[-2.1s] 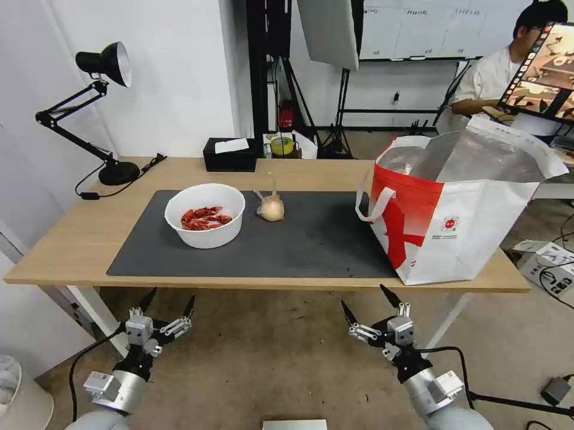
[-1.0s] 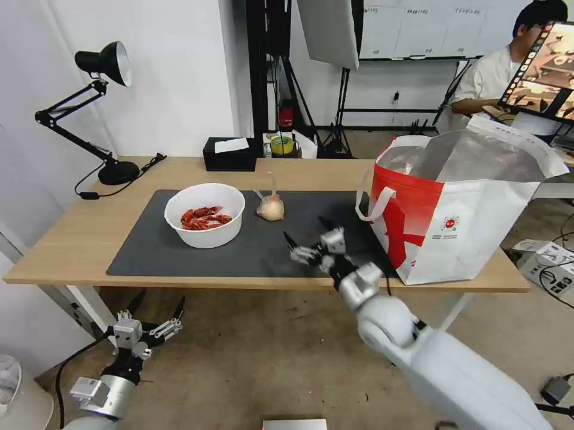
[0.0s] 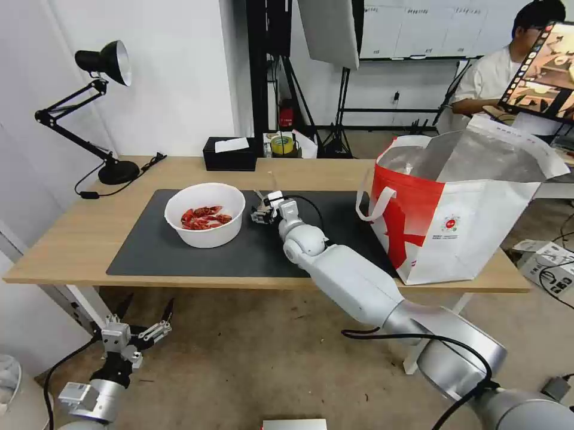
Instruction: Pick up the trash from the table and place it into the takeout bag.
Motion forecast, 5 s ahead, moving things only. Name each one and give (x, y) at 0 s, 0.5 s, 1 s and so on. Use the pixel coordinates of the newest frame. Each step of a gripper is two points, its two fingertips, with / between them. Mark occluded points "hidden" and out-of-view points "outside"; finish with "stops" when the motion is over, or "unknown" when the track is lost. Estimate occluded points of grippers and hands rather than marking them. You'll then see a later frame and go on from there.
garlic bulb with sticks: (271, 207) (271, 207) (271, 205) (274, 198) (303, 176) (387, 133) hidden hidden hidden hidden hidden
robot's left gripper: (131, 296)/(173, 301) (129, 296)/(171, 301) (126, 298)/(168, 303) (127, 297)/(169, 302) (130, 297)/(172, 303) (144, 291)/(186, 298) (153, 294)/(194, 301) (159, 297)/(199, 305) stops
robot's right gripper: (282, 198)/(254, 208) (283, 202)/(254, 210) (282, 205)/(260, 211) (281, 203)/(275, 205) (302, 176)/(298, 177) (388, 133)/(384, 134) (454, 132)/(449, 132) (471, 133)/(438, 132) (477, 141)/(423, 139) (437, 145)/(388, 147) (415, 141)/(368, 147)

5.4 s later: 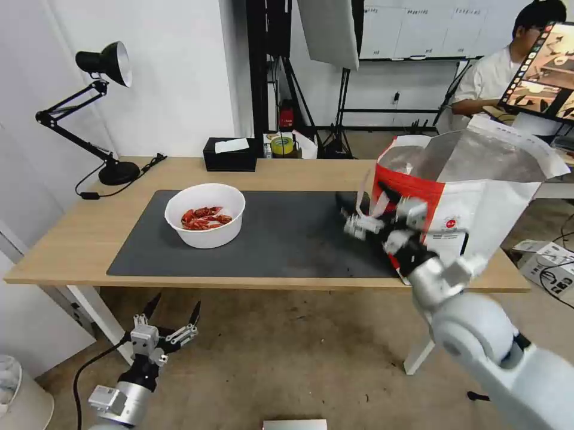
robot's left gripper: (159, 296)/(200, 303) (156, 301)/(198, 309) (155, 303)/(197, 311) (145, 275)/(188, 281) (129, 207)/(171, 213) (136, 207)/(172, 207) (149, 211)/(182, 205) (159, 216)/(190, 209) (163, 219)/(190, 212) (176, 217)/(186, 214) (185, 215)/(185, 215)
robot's right gripper: (381, 177)/(339, 191) (381, 263)/(346, 278) (392, 295)/(353, 305) stops

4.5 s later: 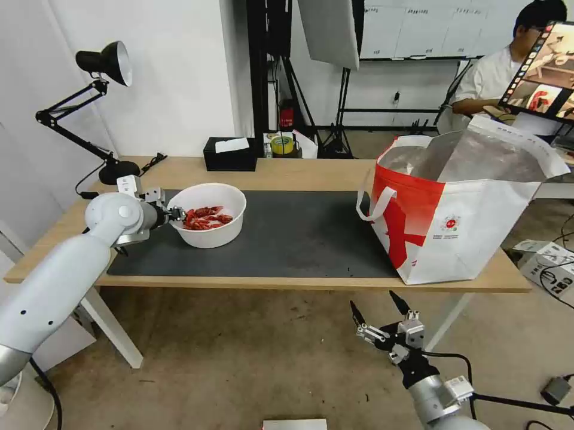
white bowl of crayfish shells: (207, 215) (214, 218) (259, 186) (317, 136) (389, 108) (435, 112) (443, 132) (445, 152) hidden hidden hidden
robot's left gripper: (176, 217)/(186, 214) (185, 215)/(185, 215) (221, 181)/(222, 181) (275, 134)/(275, 134) (339, 93)/(339, 93) (384, 107)/(384, 107) (385, 118)/(386, 118) (405, 132)/(405, 132) (402, 145)/(427, 147) (368, 140)/(412, 142) (299, 162)/(333, 172)

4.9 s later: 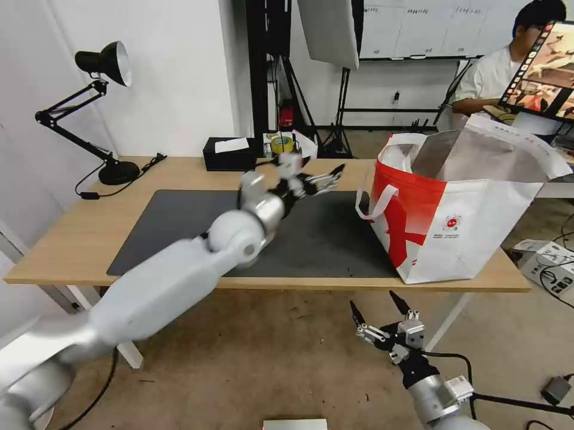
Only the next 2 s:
robot's left gripper: (309, 159)/(345, 166) (251, 194)/(282, 208) (190, 217)/(224, 233) (118, 273)/(159, 277) (120, 294)/(161, 294)

